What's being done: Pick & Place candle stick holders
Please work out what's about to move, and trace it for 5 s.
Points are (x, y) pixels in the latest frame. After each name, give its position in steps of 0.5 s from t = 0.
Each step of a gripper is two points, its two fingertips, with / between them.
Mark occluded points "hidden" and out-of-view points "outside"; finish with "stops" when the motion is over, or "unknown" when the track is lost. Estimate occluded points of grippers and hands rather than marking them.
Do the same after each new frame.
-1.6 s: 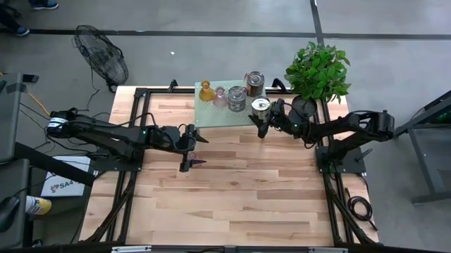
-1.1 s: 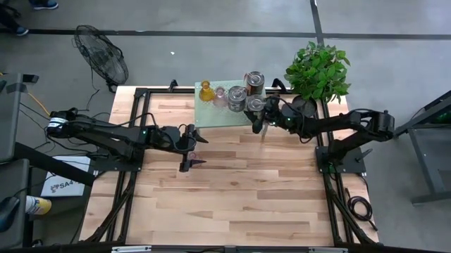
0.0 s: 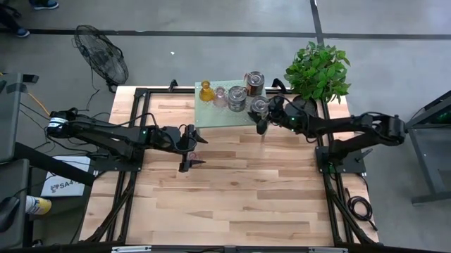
robot's right gripper: (247, 111)/(256, 99) (248, 109)/(256, 97) (249, 105)/(258, 91) (256, 98)/(266, 83) (263, 107)/(270, 91) (258, 125)/(262, 109) (260, 130)/(266, 117) (260, 128)/(264, 122) (263, 121)/(263, 121) (260, 122)/(260, 122) (258, 116)/(258, 116)

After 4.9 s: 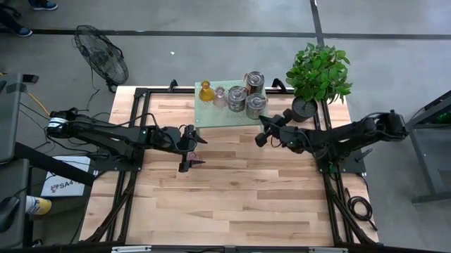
robot's left gripper: (207, 143)/(205, 162) (207, 142)/(205, 160) (194, 141)/(193, 159) (180, 146)/(183, 161) (181, 151)/(184, 166) (182, 149)/(187, 163) (186, 148)/(189, 164) (186, 150)/(189, 166) (188, 149)/(190, 165) stops
robot's right gripper: (259, 116)/(259, 116) (258, 120)/(258, 120) (256, 129)/(256, 129) (255, 132)/(255, 132) stops

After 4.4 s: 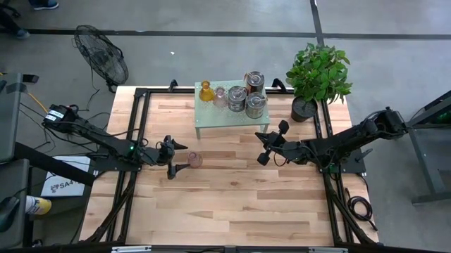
pink glass candlestick holder: (195, 160) (195, 160) (195, 160) (195, 160) (195, 160) (195, 160) (195, 160) (195, 160) (196, 158) (198, 156) (204, 152)
robot's left gripper: (188, 148)/(191, 164) (189, 148)/(192, 164) (191, 148)/(195, 163) (193, 148)/(197, 163) (193, 149)/(196, 161) (194, 150)/(196, 161) (194, 151)/(196, 160) (194, 152)/(196, 159) (195, 152)/(196, 158) (196, 149)/(198, 155) (202, 148)/(203, 155)

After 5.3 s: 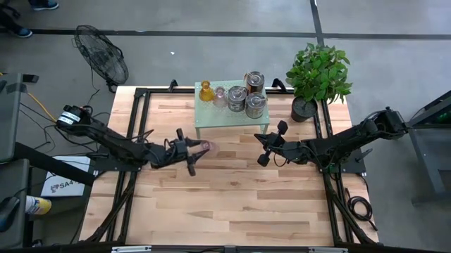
pink glass candlestick holder: (209, 148) (210, 127) (210, 115) (209, 111) stops
robot's left gripper: (207, 142)/(209, 149) (210, 120)/(214, 126) (208, 106)/(212, 111) (206, 104)/(211, 109) (204, 100)/(209, 103) (205, 100)/(211, 104) (206, 102)/(211, 106) (205, 102)/(213, 108) (199, 98)/(208, 107) (186, 109)/(194, 119) (184, 126)/(190, 137)
robot's right gripper: (254, 135)/(254, 135) (254, 135)/(254, 135) (254, 135)/(254, 135) (254, 135)/(254, 135) (254, 135)/(254, 135) (254, 135)/(254, 135) (254, 135)/(254, 135) (254, 135)/(254, 135) (255, 134)/(255, 134) (258, 140)/(258, 140) (269, 140)/(269, 140)

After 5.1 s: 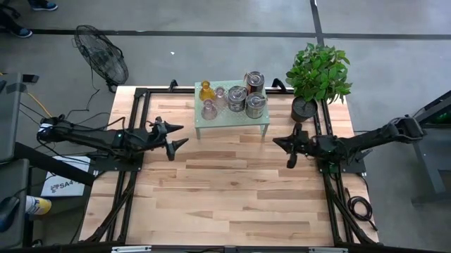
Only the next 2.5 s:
robot's left gripper: (184, 127)/(189, 138) (181, 130)/(184, 142) (178, 133)/(180, 146) (180, 144)/(179, 157) stops
robot's right gripper: (272, 140)/(272, 140) (276, 138)/(276, 138) (281, 138)/(281, 138) stops

